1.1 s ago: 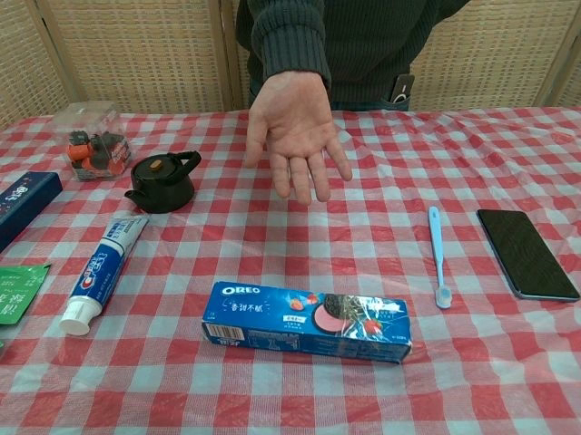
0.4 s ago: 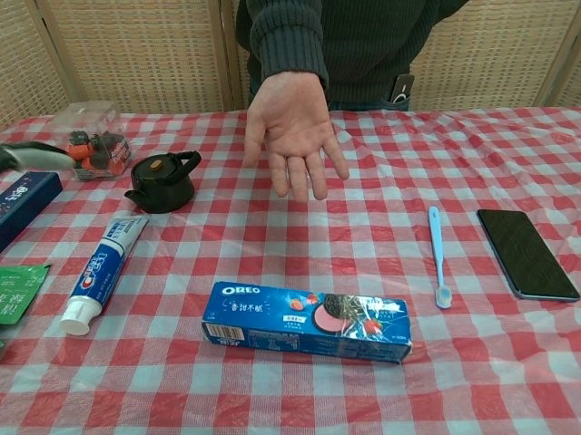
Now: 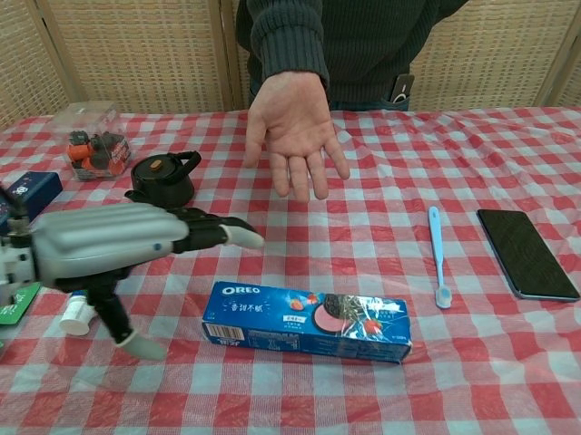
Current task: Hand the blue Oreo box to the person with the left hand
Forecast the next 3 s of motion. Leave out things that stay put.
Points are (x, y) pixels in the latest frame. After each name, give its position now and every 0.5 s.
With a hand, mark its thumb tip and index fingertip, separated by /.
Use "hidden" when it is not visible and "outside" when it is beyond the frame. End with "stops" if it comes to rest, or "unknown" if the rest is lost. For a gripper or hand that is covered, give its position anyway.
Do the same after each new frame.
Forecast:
blue Oreo box: (307, 322) (308, 322) (308, 315) (297, 246) (264, 88) (273, 111) (275, 122)
five-fingered robot hand: (164, 354)/(263, 243) (258, 347)/(329, 262) (288, 335)/(324, 286) (273, 272)/(309, 215) (252, 123)/(270, 55) (255, 118)/(288, 36) (125, 68)/(171, 0)
human hand: (249, 166)/(282, 196) (250, 168)/(283, 197) (250, 168)/(280, 197) (247, 164)/(275, 194) (229, 156)/(257, 186) (226, 123)/(249, 169) (235, 104)/(254, 163)

